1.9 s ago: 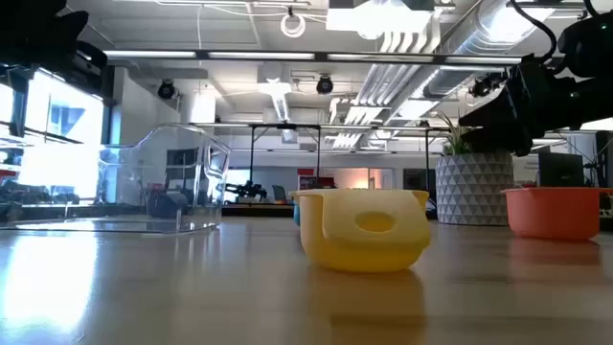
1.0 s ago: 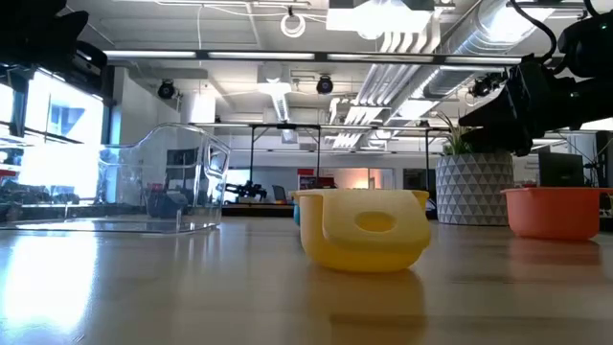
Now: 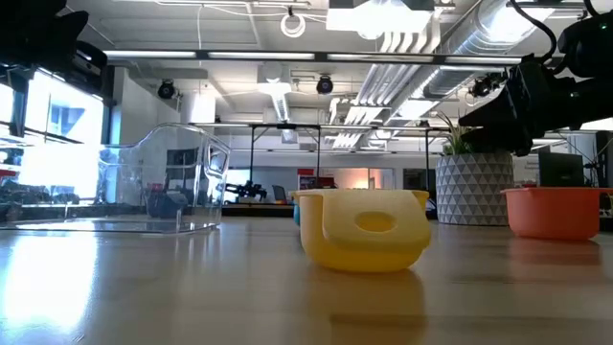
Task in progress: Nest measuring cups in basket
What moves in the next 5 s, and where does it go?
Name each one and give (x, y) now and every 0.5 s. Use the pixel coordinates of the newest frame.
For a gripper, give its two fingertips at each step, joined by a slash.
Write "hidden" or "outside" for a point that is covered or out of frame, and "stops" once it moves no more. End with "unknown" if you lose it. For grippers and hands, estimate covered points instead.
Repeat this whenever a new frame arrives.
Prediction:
robot's left gripper: (82, 16)/(64, 4) (83, 15)/(65, 3) (92, 19)/(76, 7) (110, 16)/(98, 2) outside outside (131, 22)/(123, 10) (132, 24)/(125, 12) (135, 29)/(129, 17) (138, 37)/(133, 26) (141, 45)/(136, 34)
robot's right gripper: (458, 126)/(460, 141) (458, 126)/(460, 141) (458, 126)/(460, 141) (458, 126)/(460, 141) (454, 96)/(455, 120) outside/(470, 24) outside outside outside/(435, 33) (482, 82)/(497, 107) (512, 134)/(527, 150)

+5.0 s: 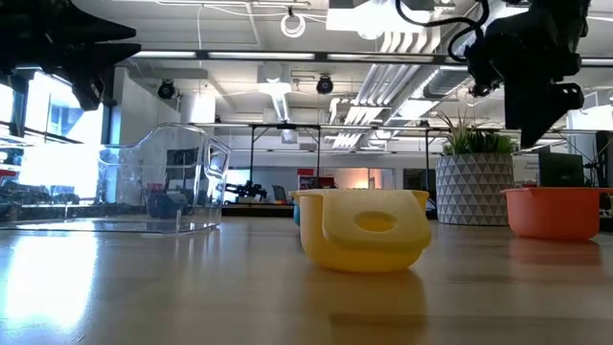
orange measuring cup: (558, 213) (558, 213) (560, 213) (511, 182) (480, 168) (476, 180) (471, 192) (468, 201) (465, 209) stops
robot's left gripper: (141, 45)/(136, 34) (141, 46)/(136, 36) (141, 47)/(137, 36) (142, 50)/(138, 39) (143, 52)/(140, 41) (143, 52)/(140, 41) (143, 52)/(140, 41) (143, 52)/(140, 41) (144, 56)/(138, 37) (143, 37)/(135, 11) outside
robot's right gripper: (512, 134)/(527, 150) (554, 186)/(560, 189) (561, 211)/(563, 210) (542, 200)/(542, 200) (440, 137)/(440, 138) (458, 185)/(458, 185) (468, 187)/(467, 188) (470, 186)/(465, 188) (444, 155)/(441, 160) (377, 101)/(381, 107) (331, 34)/(336, 43)

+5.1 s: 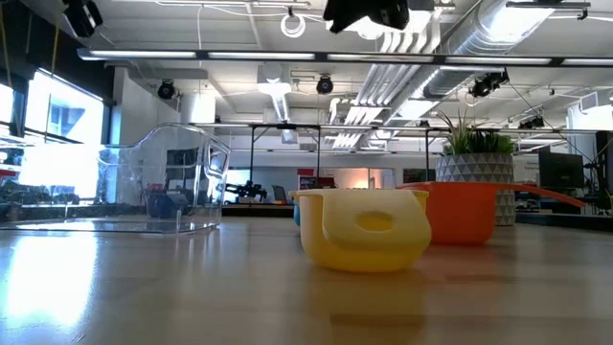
red measuring cup: (3, 178) (3, 178) (3, 178) (3, 178) (3, 178) (3, 178) (5, 171) (46, 125) (222, 61) (206, 115) (200, 174)
robot's left gripper: outside outside (13, 68)/(1, 39) outside outside outside outside (44, 160)/(44, 160) (220, 96)/(220, 96) (200, 156)/(201, 156) (201, 189)/(201, 189)
robot's right gripper: (327, 21)/(332, 31) outside/(331, 7) outside/(339, 8) outside/(340, 9) outside/(341, 10) (340, 2)/(344, 13) (341, 4)/(345, 14) (341, 4)/(346, 15) (368, 17)/(372, 26) (370, 13)/(374, 21) (372, 14)/(376, 22)

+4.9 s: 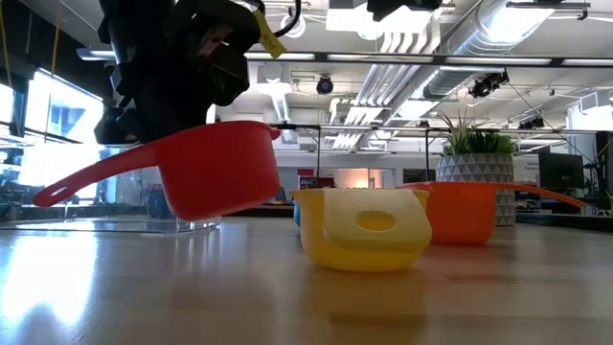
red measuring cup: (199, 171) (204, 186) (210, 202) (213, 212) (213, 212) (213, 212) (213, 212) (213, 212) (213, 212) (223, 212) (212, 182)
robot's left gripper: (201, 189)/(201, 189) (200, 190)/(201, 189) (196, 193)/(204, 188) (205, 138)/(212, 128) (213, 6)/outside outside outside outside outside stops
robot's right gripper: (372, 14)/(376, 22) (372, 14)/(376, 22) (372, 14)/(376, 22) (377, 3)/(383, 12) outside outside (262, 29)/(290, 53) (262, 124)/(295, 141) (274, 183)/(309, 196) (286, 205)/(307, 211) (275, 195)/(276, 195)

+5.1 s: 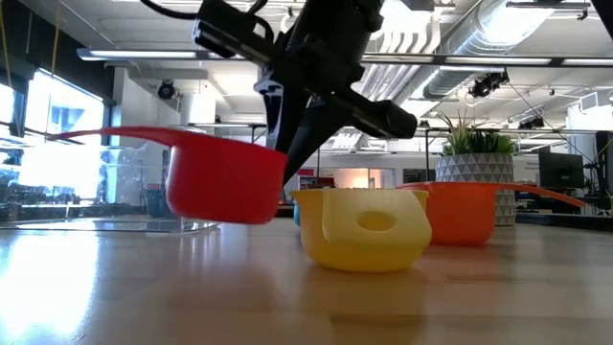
red measuring cup: (209, 174) (288, 108) (392, 59) (438, 39) (464, 70) (467, 121) (456, 172) (460, 190) (463, 205) stops
robot's left gripper: outside outside outside outside outside outside outside outside outside (195, 30)/(203, 21) (182, 65)/(195, 57)
robot's right gripper: (273, 185)/(274, 185) (309, 118)/(309, 118) (376, 64)/(376, 64) (413, 49)/(413, 49) (440, 79)/(440, 79) (420, 130)/(420, 130) (415, 160)/(414, 160) (419, 159)/(413, 160) (395, 136)/(389, 138) (346, 64)/(344, 67) (332, 7)/(332, 11)

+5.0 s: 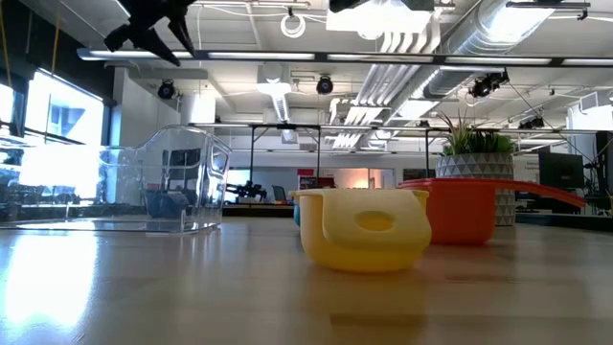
dark blue measuring cup: (166, 204) (166, 204) (166, 204) (166, 204) (166, 204) (167, 204) (172, 197) (174, 161) (141, 122) (109, 83) (84, 113)
robot's left gripper: (182, 65)/(195, 57) (173, 117)/(186, 115) (168, 158)/(180, 158) (162, 181)/(174, 182) (150, 192)/(161, 194) (151, 199)/(157, 200) (161, 195)/(161, 195) (177, 146)/(177, 146) (157, 98)/(157, 98) (104, 97)/(104, 97) (86, 141)/(86, 141)
robot's right gripper: (332, 7)/(332, 11) (331, 19)/(333, 23) (332, 24)/(334, 28) (331, 24)/(334, 28) (331, 24)/(334, 28) (331, 23)/(334, 27) (331, 23)/(334, 27) (331, 21)/(333, 26) (331, 22)/(333, 26) (340, 25)/(343, 30) (342, 26)/(344, 31)

